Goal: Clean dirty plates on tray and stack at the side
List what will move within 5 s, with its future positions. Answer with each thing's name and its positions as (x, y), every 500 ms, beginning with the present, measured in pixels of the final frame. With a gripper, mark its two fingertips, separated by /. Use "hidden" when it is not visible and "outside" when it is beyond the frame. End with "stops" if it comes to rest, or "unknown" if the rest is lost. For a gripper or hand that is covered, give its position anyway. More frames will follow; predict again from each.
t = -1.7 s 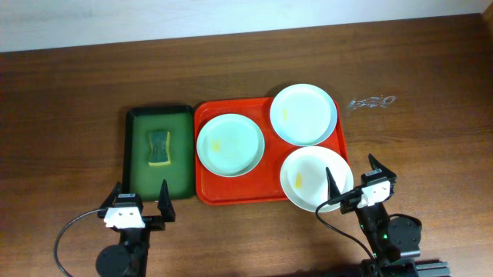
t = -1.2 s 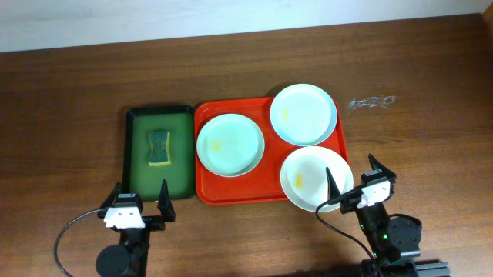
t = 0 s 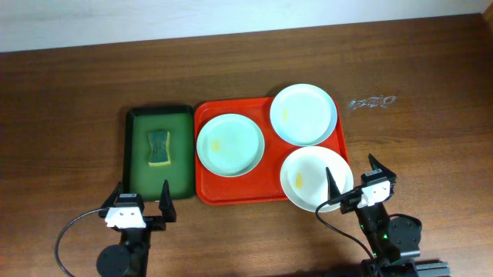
robot's left gripper: (119, 187)/(163, 188) (119, 187)/(163, 188) (99, 191)/(146, 186) (135, 182)/(178, 193) (133, 180)/(178, 194) (145, 169)/(184, 169) (151, 173)/(185, 169) (147, 172)/(181, 168) (141, 169)/(175, 166) (143, 166)/(169, 164) (142, 157)/(167, 155)
robot's right gripper: (326, 170)/(366, 158) (326, 170)/(366, 158) (328, 169)/(369, 158) (329, 168)/(370, 159) (332, 160)/(374, 154) (305, 140)/(332, 143) (282, 155)/(296, 158) (261, 151)/(279, 153) (259, 145)/(276, 146) (261, 147)/(273, 148) (265, 145)/(265, 145)

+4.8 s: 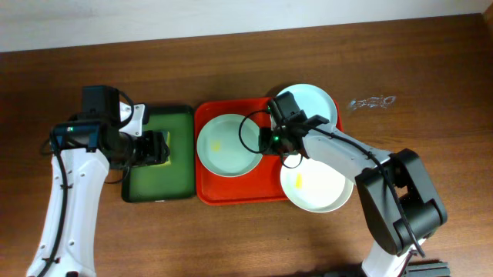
green and yellow sponge: (159, 148) (159, 148) (161, 145) (165, 139) (169, 133) (170, 133) (180, 130) (204, 136) (219, 143) (225, 146) (230, 146)
robot's left gripper: (142, 161)/(168, 158) (150, 148)/(164, 147) (153, 149)/(166, 147) (161, 154)/(161, 154) (172, 133)/(172, 133) (173, 135)/(173, 135) (178, 136)/(178, 136) (220, 145)/(220, 145) (219, 151)/(219, 151) (230, 155)/(230, 155) (219, 141)/(219, 141)

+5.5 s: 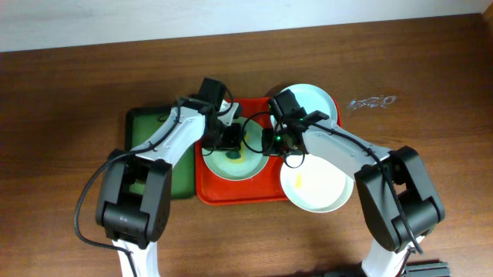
pale green plate: (236, 148) (236, 148) (236, 148) (236, 148) (236, 148) (236, 148) (236, 148) (236, 148) (233, 143) (229, 135) (186, 114)
green and yellow sponge: (235, 145) (218, 142) (227, 145) (200, 142) (172, 138) (166, 147) (166, 158) stops
robot's left gripper: (242, 153)/(242, 153) (223, 148)/(223, 148) (234, 152)/(234, 152) (238, 154)/(238, 154) (180, 133)/(180, 133) (163, 164)/(163, 164) (118, 136)/(151, 127) (68, 147)/(102, 123) stops
robot's right gripper: (271, 149)/(271, 149) (270, 149)/(271, 149) (271, 149)/(271, 150) (271, 149)/(271, 149) (271, 149)/(271, 149) (270, 149)/(271, 149) (267, 149)/(274, 150) (264, 150)/(271, 150) (268, 152)/(269, 152) (263, 132)/(263, 132) (225, 107)/(225, 107)

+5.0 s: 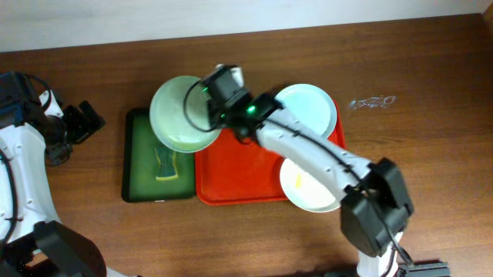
pale green plate: (186, 114) (163, 104) (160, 92) (173, 100) (226, 110) (353, 113) (379, 119) (379, 126) (378, 133) stops
white plate: (317, 178) (317, 178) (317, 178) (317, 178) (317, 178) (317, 178) (317, 178) (317, 178) (317, 178) (285, 170) (253, 161)
robot's right gripper: (225, 107)/(225, 107) (183, 89)/(183, 89) (174, 76)/(174, 76) (191, 98)/(191, 98) (263, 93)/(264, 93) (400, 123)/(400, 124) (421, 150)/(423, 152) (380, 159)/(401, 170) (348, 188)/(357, 191) (336, 185)/(337, 185) (276, 164)/(276, 164)

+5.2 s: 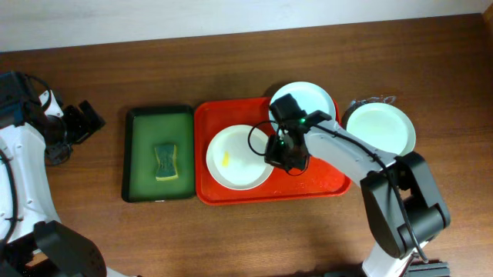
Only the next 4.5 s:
robot's left gripper: (70, 147)/(103, 123) (70, 147)/(103, 123) (68, 144)/(102, 119) (126, 157)/(162, 145) (146, 159)/(184, 155) (158, 171)/(193, 168) (161, 167)/(183, 166) (159, 164)/(174, 163) (161, 165)/(172, 164) (160, 164)/(178, 163)

